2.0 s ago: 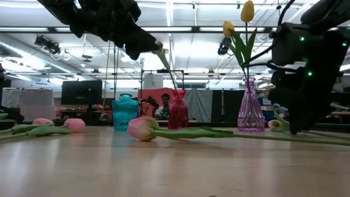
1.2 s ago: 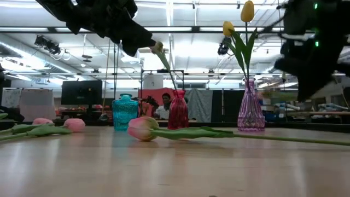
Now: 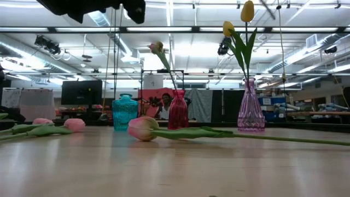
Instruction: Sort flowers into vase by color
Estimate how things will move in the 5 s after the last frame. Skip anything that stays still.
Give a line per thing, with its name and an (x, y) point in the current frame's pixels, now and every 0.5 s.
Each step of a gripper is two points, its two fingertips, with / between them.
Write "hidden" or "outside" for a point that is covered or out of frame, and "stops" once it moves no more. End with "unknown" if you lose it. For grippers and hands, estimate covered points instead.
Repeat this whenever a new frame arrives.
pale pink tulip: (262, 2) (225, 4) (187, 5) (182, 8) (179, 8) (170, 15) (165, 19) (163, 26) (163, 29) (163, 27) (167, 41)
robot's left gripper: outside outside outside outside outside outside (165, 5)/(165, 4) (165, 20)/(165, 19) (165, 23)/(165, 22) (166, 19)/(166, 18) (168, 34)/(169, 33)
robot's right gripper: outside outside outside outside outside outside outside/(218, 1) (221, 22)/(228, 26) stops

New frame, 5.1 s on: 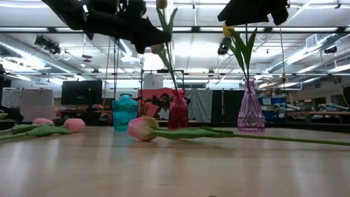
pale pink tulip: (168, 45) (173, 56) (166, 57) stops
large pink and cream tulip: (219, 134) (219, 134) (219, 134) (219, 134) (219, 134) (218, 134) (227, 61) (192, 8) (182, 10) (172, 13) (171, 18)
robot's left gripper: (171, 39)/(171, 38) (177, 57)/(177, 55) (159, 46)/(159, 41) (138, 20)/(136, 13) (133, 30)/(129, 22) (136, 39)/(132, 31) (140, 28)/(134, 18) (159, 23)/(153, 12) (163, 20)/(159, 10) (173, 26)/(171, 15) (181, 25)/(180, 22)
robot's right gripper: (219, 20)/(227, 24) (215, 29)/(220, 36) (214, 32)/(217, 42) (214, 95)/(215, 100) (225, 130)/(223, 131) (236, 143)/(235, 142) (218, 66)/(219, 66) outside outside stops

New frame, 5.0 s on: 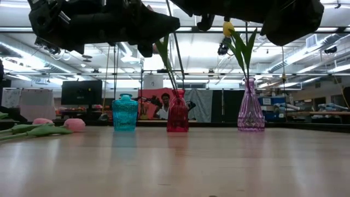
short pink tulip: (168, 70) (168, 70) (168, 70) (168, 70) (168, 70) (168, 70) (168, 70) (167, 67) (165, 65) (161, 66) (160, 67)
pale pink tulip: (165, 57) (165, 57) (165, 57) (165, 57) (165, 57) (164, 57) (164, 57) (172, 54) (180, 51) stops
large pink and cream tulip: (171, 18) (171, 23) (175, 26) (180, 29) (182, 30) (186, 30) (182, 22) (179, 34) (176, 47) (174, 55) (172, 54)
robot's left gripper: (181, 25)/(180, 22) (180, 40)/(180, 39) (183, 53)/(183, 52) (184, 55)/(184, 55) (183, 61)/(183, 60) (168, 42)/(166, 35) (148, 48)/(145, 41) (138, 39)/(135, 33) (137, 41)/(134, 35) (136, 42)/(134, 37) (134, 47)/(131, 41)
robot's right gripper: outside (167, 1)/(172, 6) (172, 18)/(181, 25) (177, 16)/(185, 22) (179, 22)/(180, 23) (183, 26)/(184, 27) (179, 8)/(181, 9) (176, 31)/(178, 31) (176, 41)/(178, 41) (174, 60)/(176, 61) (175, 66)/(182, 68)

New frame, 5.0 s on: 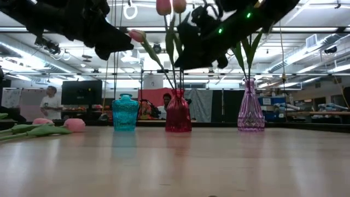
pink tulip: (38, 131) (38, 131) (38, 131) (38, 131) (38, 131) (38, 131) (38, 131) (61, 101) (83, 71) (105, 41) (114, 36)
tulip with long green stem: (2, 116) (2, 116) (2, 116) (2, 116) (2, 116) (2, 116) (2, 116) (7, 123) (13, 130) (19, 137) (19, 137)
robot's left gripper: (134, 47)/(131, 41) (118, 66)/(118, 58) (65, 111)/(70, 105) (52, 118)/(60, 114) (20, 104)/(28, 103) (23, 123)/(32, 125) (21, 129)/(28, 132) (23, 141)/(25, 142) (78, 71)/(78, 71) (102, 46)/(102, 46) (106, 53)/(106, 53)
robot's right gripper: (175, 66)/(182, 68) (198, 59)/(203, 62) (199, 65)/(202, 66) (203, 73)/(206, 75) (202, 73)/(206, 75) (202, 72)/(205, 74) (202, 72)/(205, 74) (202, 72)/(205, 74) (208, 81)/(211, 81) (204, 67)/(206, 68) (200, 61)/(203, 62)

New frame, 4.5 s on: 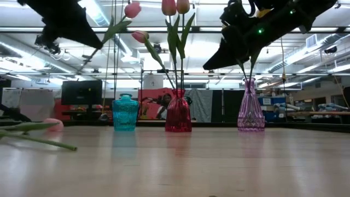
pink tulip: (105, 41) (114, 36) (122, 32) (129, 30) (127, 41) (122, 55) (117, 57) (113, 59) stops
robot's left gripper: (102, 46)/(102, 46) (106, 53)/(106, 53) (123, 32)/(123, 32) (130, 28)/(130, 28) (133, 41)/(133, 41) (130, 52)/(132, 49) (117, 63)/(119, 59) (95, 53)/(97, 48) (63, 61)/(64, 51) (8, 99)/(18, 96) (4, 128)/(16, 126)
robot's right gripper: (204, 67)/(206, 68) (200, 61)/(203, 62) (200, 62)/(203, 62) (200, 62)/(203, 62) (199, 62)/(202, 62) (200, 62)/(203, 63) (200, 62)/(203, 63) (200, 62)/(203, 63) (200, 61)/(203, 62) (206, 61)/(206, 62) (207, 63)/(207, 64)

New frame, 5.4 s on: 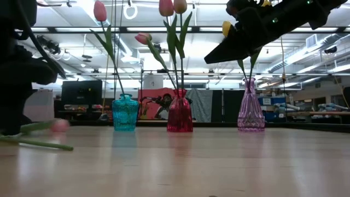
pink tulip: (112, 56) (112, 56) (112, 56) (112, 56) (113, 58) (113, 59) (114, 59) (115, 59) (117, 61) (118, 62) (120, 64)
pink tulip: (26, 129) (74, 84) (111, 42) (111, 32) (133, 25) (143, 28) (143, 37) (144, 45) (140, 51) (135, 57) (130, 62)
robot's left gripper: (9, 135)/(15, 135) (67, 90)/(68, 90) (116, 40)/(116, 40) (116, 30)/(116, 30) (142, 17)/(142, 17) (144, 24)/(144, 24) (144, 31)/(144, 31) (147, 38)/(147, 38) (149, 46)/(149, 46) (135, 54)/(135, 54) (130, 67)/(132, 67)
robot's right gripper: (205, 60)/(206, 61) (203, 57)/(204, 58) (203, 56)/(204, 57) (203, 55)/(204, 57) stops

